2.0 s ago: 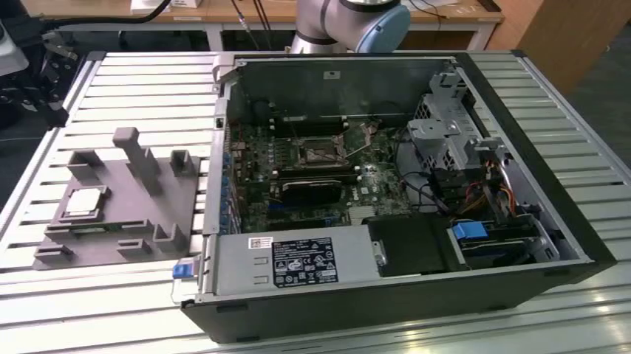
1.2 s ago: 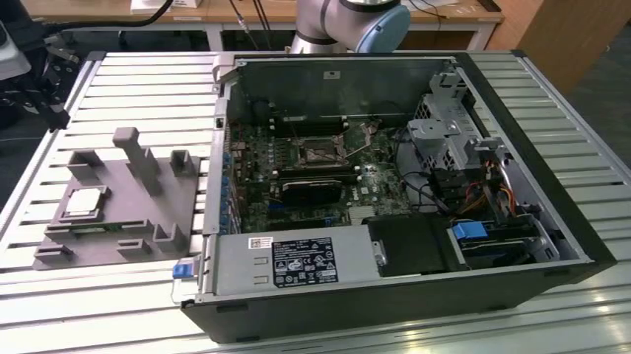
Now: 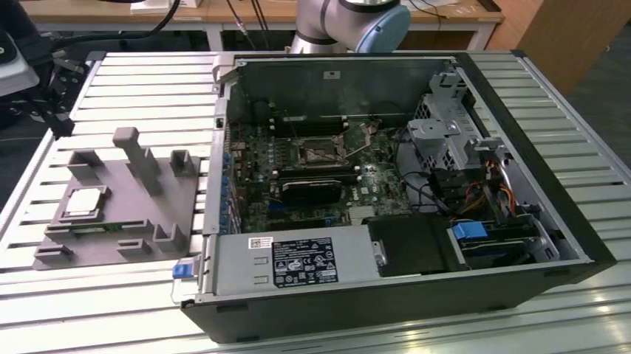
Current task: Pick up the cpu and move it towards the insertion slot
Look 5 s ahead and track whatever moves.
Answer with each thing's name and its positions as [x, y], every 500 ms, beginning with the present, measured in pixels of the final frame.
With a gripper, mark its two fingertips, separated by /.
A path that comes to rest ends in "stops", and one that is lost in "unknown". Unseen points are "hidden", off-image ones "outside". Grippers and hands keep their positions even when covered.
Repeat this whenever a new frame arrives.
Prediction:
gripper: [67, 131]/[67, 131] [71, 136]/[71, 136] [73, 141]/[73, 141] [74, 146]/[73, 146] [75, 150]/[74, 150] [74, 155]/[74, 155] [75, 159]/[75, 159] [77, 163]/[77, 163] [79, 167]/[79, 167] [81, 170]/[81, 170] [82, 172]/[82, 172]

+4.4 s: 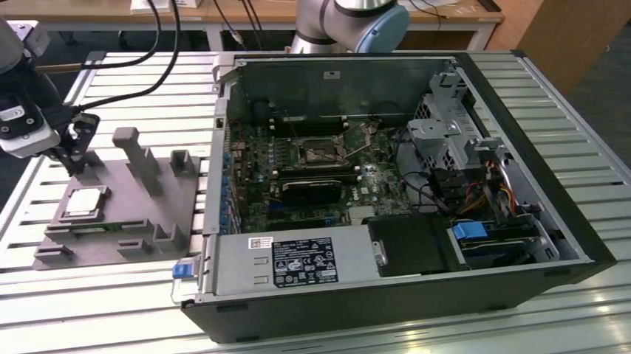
gripper: [80, 169]/[80, 169] [82, 172]/[81, 172] [80, 175]/[80, 175] [78, 179]/[78, 179] [78, 183]/[77, 183] [78, 187]/[78, 187] [79, 191]/[79, 191] [81, 195]/[81, 195] [82, 198]/[82, 198] stops

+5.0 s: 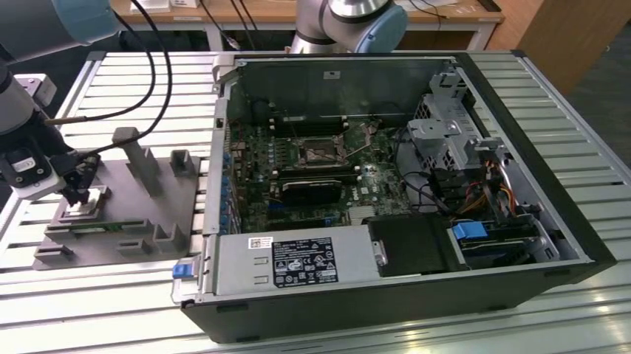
gripper: [83, 199]/[83, 200] [92, 199]/[74, 200] [96, 198]/[69, 200] [98, 198]/[69, 201] [99, 198]/[70, 201] [100, 198]/[69, 201] [102, 199]/[69, 201] stops

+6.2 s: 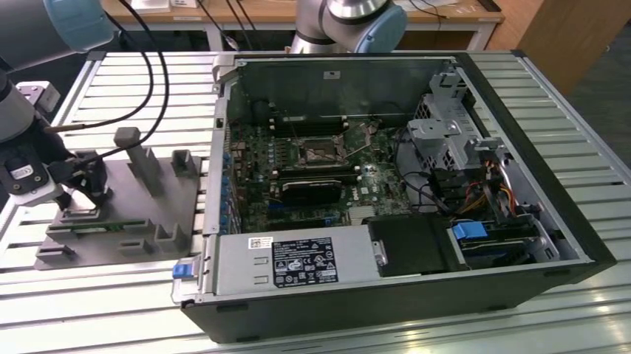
silver square CPU: [85, 200] [82, 197] [78, 193] [74, 190] [68, 184] [62, 178] [56, 171] [48, 163] [41, 155] [33, 147] [23, 137]
gripper: [100, 202]/[72, 204] [98, 199]/[69, 201] [95, 196]/[66, 197] [91, 192]/[61, 193] [87, 187]/[56, 188] [82, 181]/[51, 182] [76, 174]/[44, 175] [69, 166]/[36, 167] [62, 158]/[28, 160] [55, 149]/[19, 151] [47, 140]/[10, 141]

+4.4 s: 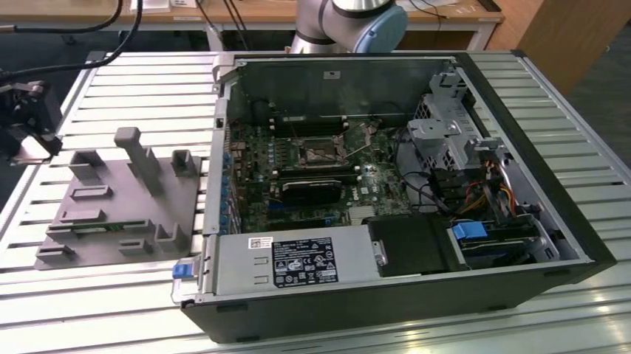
silver square CPU: [35, 148] [25, 139] [16, 129] [7, 120] [4, 113] [1, 107] [1, 105] [7, 104] [23, 102] [45, 102] [67, 101]
gripper: [56, 151]/[21, 153] [48, 142]/[12, 143] [40, 131]/[2, 133] [31, 121]/outside [22, 111]/outside [18, 106]/outside [20, 106]/outside [31, 106]/outside [48, 105]/[8, 107] [70, 105]/[30, 106] [90, 104]/[51, 105]

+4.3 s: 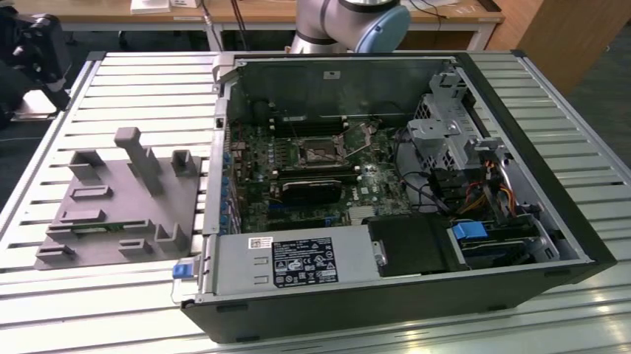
silver square CPU: [36, 102] [58, 102] [80, 101] [101, 100] [121, 100] [141, 99] [161, 98] [180, 98] [200, 97] [220, 96] [238, 96]
gripper: [61, 105]/[21, 106] [82, 104]/[42, 106] [103, 103]/[64, 105] [123, 103]/[84, 104] [143, 102]/[105, 104] [163, 102]/[125, 103] [183, 101]/[146, 102] [202, 100]/[165, 102] [221, 100]/[185, 101] [240, 99]/[204, 101] [259, 99]/[223, 100]

